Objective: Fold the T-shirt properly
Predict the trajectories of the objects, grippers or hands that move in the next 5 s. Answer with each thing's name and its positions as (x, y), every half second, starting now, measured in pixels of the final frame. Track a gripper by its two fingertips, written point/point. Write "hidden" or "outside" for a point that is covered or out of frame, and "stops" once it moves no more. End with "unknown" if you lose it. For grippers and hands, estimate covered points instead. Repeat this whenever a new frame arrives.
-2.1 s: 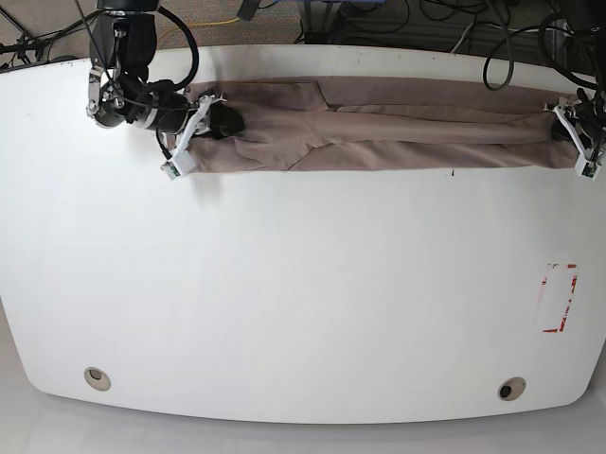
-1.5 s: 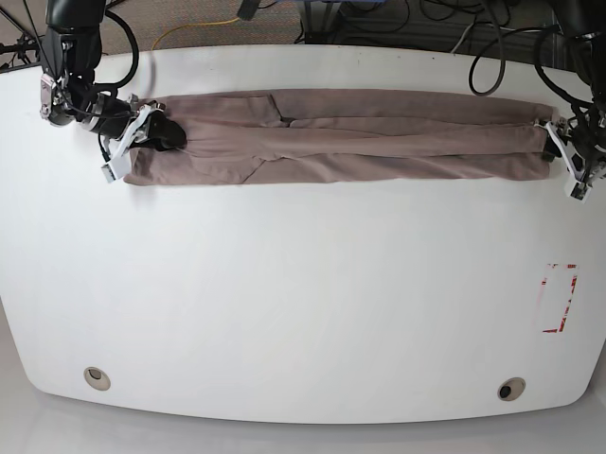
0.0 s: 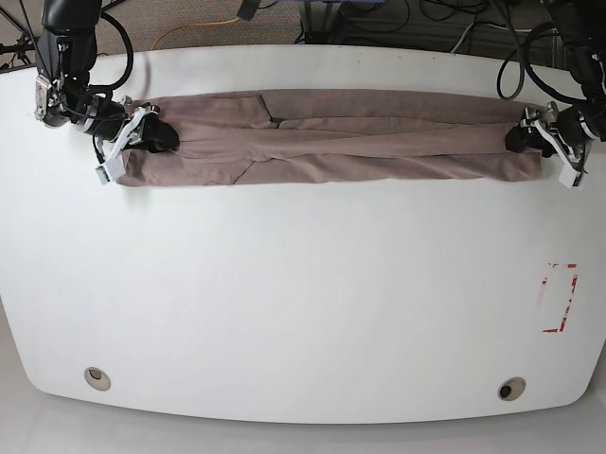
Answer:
mauve T-shirt: (328, 136) (329, 137) (316, 139) (290, 141) (285, 141) (280, 141) stops
robot's left gripper: (535, 158)/(511, 153) (519, 152)/(516, 151) (499, 169)/(496, 167) (400, 171)/(397, 169) (358, 178)/(353, 173) (355, 182)/(339, 165) (308, 201)/(285, 171) (418, 179)/(407, 168) (427, 162)/(416, 151) (427, 157)/(417, 147) (426, 152)/(416, 142)
robot's right gripper: (174, 144)/(167, 146) (176, 146)/(169, 148) (177, 146)/(170, 148) (177, 146)/(170, 148) (177, 146)/(170, 148) (177, 146)/(170, 148) (178, 146)/(171, 148) (182, 150)/(174, 152) (131, 181)/(110, 182) (119, 161)/(97, 154) (141, 149)/(116, 144)

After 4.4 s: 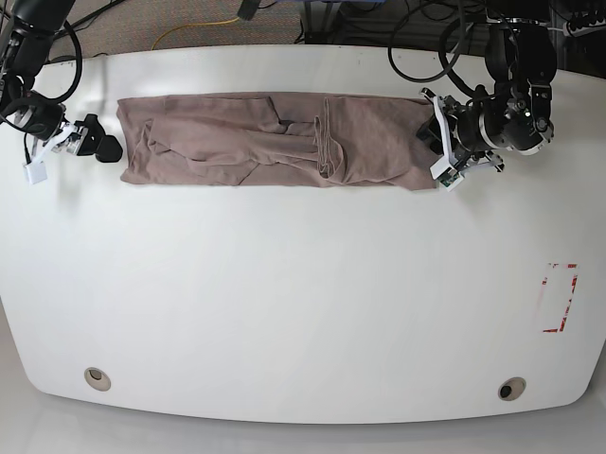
mauve T-shirt: (278, 141) (278, 141) (280, 141) (281, 142) (283, 147) (284, 154) (284, 161) stops
robot's left gripper: (429, 154)/(419, 145) (426, 152)/(416, 143) (426, 154)/(416, 145) (414, 169)/(404, 160) (393, 180)/(382, 172) (344, 186)/(334, 179) (323, 183)/(313, 175) (320, 183)/(310, 176) (334, 215)/(313, 199) (457, 249)/(434, 235) (493, 234)/(471, 220)
robot's right gripper: (114, 165)/(93, 159) (138, 150)/(113, 144) (165, 149)/(138, 147) (181, 150)/(174, 150) (172, 163)/(168, 164) (208, 174)/(205, 177) (273, 183)/(270, 185) (289, 182)/(276, 191) (303, 172)/(275, 192) (294, 166)/(267, 186) (278, 163)/(247, 182)

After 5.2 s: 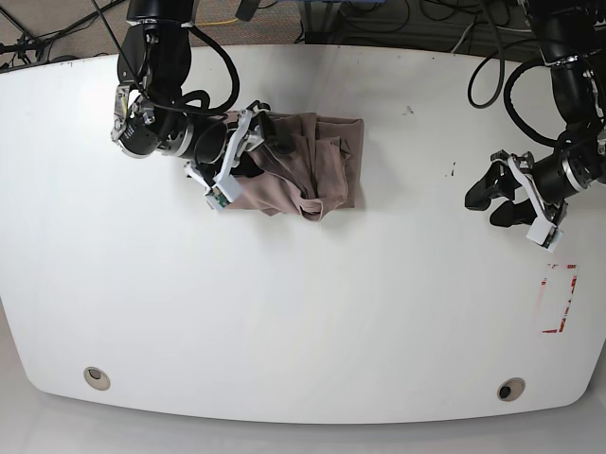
mauve T-shirt: (284, 163) (287, 162) (288, 161) (288, 161) (287, 161) (287, 161) (288, 161) (309, 162) (347, 163) (374, 171) (374, 172)
robot's left gripper: (492, 228)/(470, 214) (491, 223)/(470, 209) (471, 227)/(449, 206) (394, 203)/(376, 176) (324, 167)/(314, 142) (333, 159)/(324, 135) (340, 165)/(331, 141) (369, 212)/(359, 189) (402, 255)/(389, 233) (402, 238)/(387, 217) (370, 218)/(346, 197)
robot's right gripper: (288, 155)/(262, 173) (344, 129)/(322, 150) (352, 145)/(331, 168) (249, 184)/(239, 191) (235, 210)/(226, 216) (225, 214)/(217, 218) (219, 200)/(210, 205) (233, 159)/(224, 165) (308, 120)/(300, 129) (343, 127)/(336, 137) (287, 160)/(279, 169)

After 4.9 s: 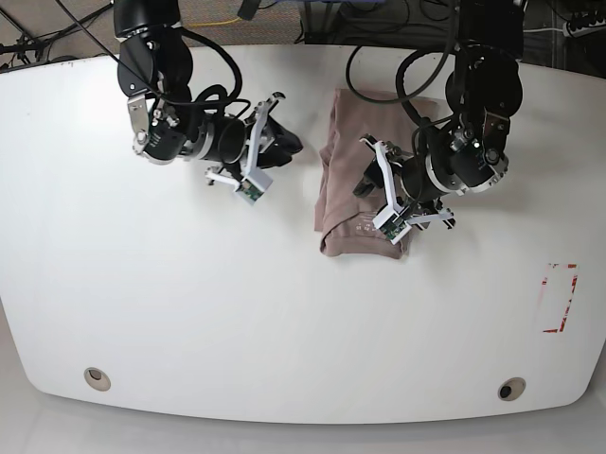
mauve T-shirt: (374, 172) (382, 176) (403, 186) (515, 192) (594, 174) (592, 184) stops
robot's left gripper: (376, 218)/(357, 201) (369, 202)/(338, 186) (390, 193)/(364, 177) (524, 201)/(499, 188) (603, 189)/(579, 178) (558, 255)/(531, 239) (485, 240)/(453, 230) (448, 113)/(415, 99) (453, 14)/(421, 2) outside outside
robot's right gripper: (299, 153)/(290, 162) (266, 162)/(257, 170) (259, 161)/(250, 168) (261, 158)/(252, 166) (257, 155)/(248, 163) (218, 189)/(207, 196) (183, 197)/(171, 201) (174, 111)/(162, 114) (195, 8)/(190, 9) outside outside

